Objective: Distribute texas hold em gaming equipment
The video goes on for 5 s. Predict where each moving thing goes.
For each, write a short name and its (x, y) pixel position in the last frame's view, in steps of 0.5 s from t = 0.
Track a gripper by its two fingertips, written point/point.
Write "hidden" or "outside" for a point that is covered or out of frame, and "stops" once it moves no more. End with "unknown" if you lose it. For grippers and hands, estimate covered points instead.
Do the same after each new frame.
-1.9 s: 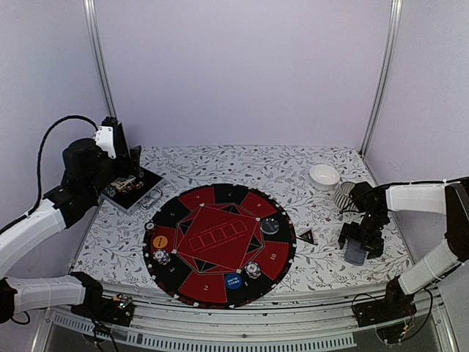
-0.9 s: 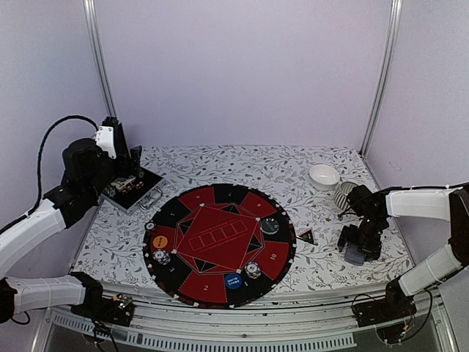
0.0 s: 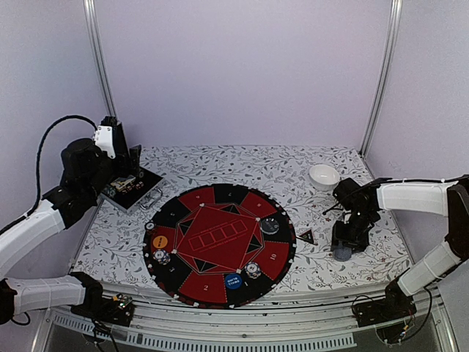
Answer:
blue-backed card deck: (343, 249) (299, 226) (228, 236) (205, 238) (198, 241) (197, 240) (198, 211) (196, 206) (197, 204) (200, 203) (204, 205)
robot's left gripper: (110, 145)/(140, 147) (144, 155)/(158, 155) (188, 219)/(194, 218) (201, 237)/(205, 238) (207, 239)/(209, 241) (204, 236)/(204, 237) (190, 204)/(190, 205) (191, 201)/(190, 203) (189, 199)/(189, 201) (175, 174)/(192, 215) (195, 183)/(201, 225)
robot's right gripper: (332, 249)/(349, 252) (285, 227)/(301, 224) (231, 256)/(241, 244) (211, 256)/(219, 243) (209, 258)/(216, 244) (203, 261)/(217, 231) (219, 188)/(233, 172) (201, 205)/(206, 197) (201, 211)/(201, 210) (209, 211)/(211, 210) (209, 214)/(211, 213)

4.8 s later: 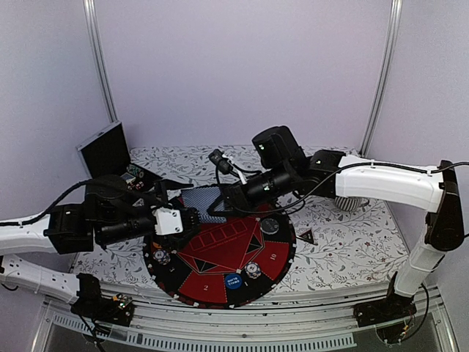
blue-backed card deck: (204, 205) (204, 205) (206, 201) (207, 201) (206, 202) (204, 203) (202, 202) (200, 200) (198, 200) stops
robot's left gripper: (192, 186)/(200, 229) (201, 187)/(205, 229) (202, 179)/(207, 216) (203, 183)/(207, 212) (202, 186)/(206, 213) (200, 184)/(206, 216) (202, 189)/(205, 214) (200, 185)/(204, 208) (199, 188)/(204, 209) (196, 189)/(201, 209) (194, 189)/(199, 208)
robot's right gripper: (210, 212)/(211, 211) (209, 212)/(211, 211) (208, 209)/(210, 208) (210, 207)/(212, 206) (207, 209)/(211, 208) (205, 208)/(206, 207) (201, 209)/(203, 208) (198, 210)/(207, 206) (192, 206)/(208, 200) (197, 198)/(213, 193) (203, 196)/(218, 192)

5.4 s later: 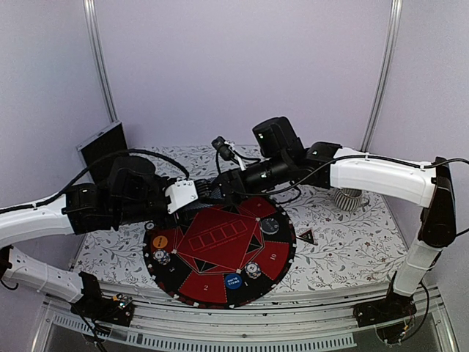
blue-backed card deck: (196, 199) (196, 199) (195, 199) (195, 200) (191, 202) (184, 205) (180, 208) (179, 210) (179, 210) (179, 210) (175, 197)
blue-backed playing card: (204, 194) (205, 193) (206, 198) (222, 234) (235, 284) (232, 290) (232, 290) (232, 290) (230, 291) (230, 293) (208, 259)
robot's left gripper: (194, 190)/(200, 209) (194, 193)/(200, 210) (193, 194)/(199, 212) (192, 195)/(198, 212) (189, 198)/(195, 214) (180, 205)/(187, 219) (177, 210)/(184, 224) (176, 210)/(183, 224) (176, 209)/(183, 224) (176, 210)/(183, 224) (172, 207)/(180, 222)
robot's right gripper: (202, 199)/(217, 194) (207, 195)/(221, 189) (215, 193)/(219, 191) (216, 194)/(218, 193) (229, 191)/(232, 190) (250, 262)/(258, 258) (252, 287)/(259, 284) (244, 288)/(251, 285) (241, 288)/(247, 285) (242, 288)/(243, 287) (222, 263)/(222, 263)

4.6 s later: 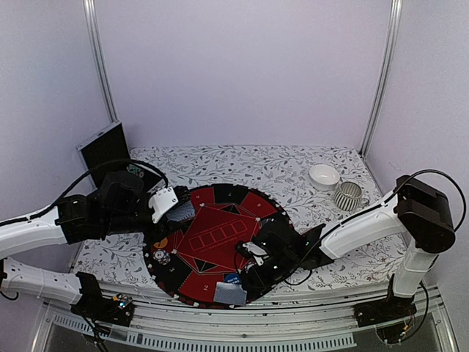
blue-backed card deck: (179, 210) (175, 195) (170, 182) (165, 177) (163, 176) (163, 177) (166, 181) (170, 186) (173, 189) stops
blue-backed playing card: (230, 293) (204, 254) (183, 229) (174, 226) (172, 220) stops
robot's left gripper: (176, 209)/(183, 224) (171, 204)/(179, 219) (162, 180)/(172, 194) (159, 179)/(170, 192) (157, 177)/(168, 190) (158, 177)/(168, 190) (164, 182)/(172, 197) (170, 187)/(177, 202) stops
robot's right gripper: (243, 289)/(244, 288) (217, 251)/(218, 251) (194, 227)/(194, 227) (182, 223)/(183, 223) (182, 215)/(188, 219) (177, 188)/(198, 194) (193, 152)/(205, 147) (175, 182)/(187, 178) (173, 185)/(189, 180) (177, 184)/(191, 178) (181, 184)/(190, 180)

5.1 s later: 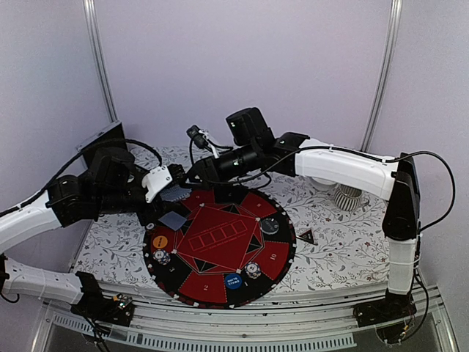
blue-backed playing card: hidden hidden (179, 189) (181, 185) (182, 177) (183, 169) (233, 152) (277, 219) (278, 245) (276, 254) (276, 254)
robot's right gripper: (181, 184)/(190, 180) (184, 183)/(186, 182) (186, 184)/(187, 184) (187, 178)/(187, 178) (189, 176)/(189, 176) (193, 166)/(193, 166) (244, 150)/(245, 150) (289, 220)/(290, 220) (287, 247)/(287, 247) (289, 251)/(303, 265) (234, 164)/(250, 169)

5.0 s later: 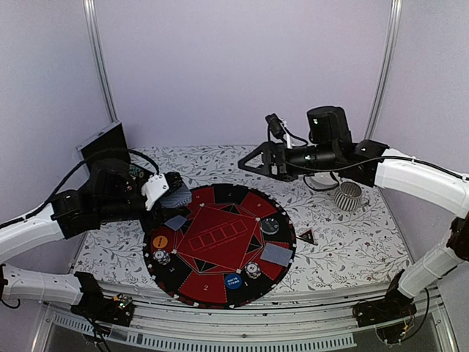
blue-backed card deck: (175, 196) (176, 195) (175, 194) (176, 194) (177, 194) (175, 193) (163, 185) (146, 170) (141, 166) stops
blue-backed playing card: hidden hidden hidden hidden (185, 186) (194, 175) (220, 135) (188, 181) (174, 206) (174, 212) (174, 216)
robot's left gripper: (175, 196)/(181, 210) (177, 193)/(184, 208) (178, 193)/(185, 208) (178, 194)/(184, 209) (178, 195)/(184, 209) (175, 194)/(182, 207) (160, 189)/(169, 200) (139, 173)/(151, 181) stops
robot's right gripper: (240, 166)/(257, 172) (189, 187)/(201, 185) (179, 187)/(194, 184) (185, 187)/(198, 183) (190, 184)/(193, 184) (197, 176)/(197, 176) (229, 135)/(229, 135) (190, 185)/(190, 186) (178, 211)/(178, 211) (176, 212)/(177, 216) (173, 212)/(179, 226)

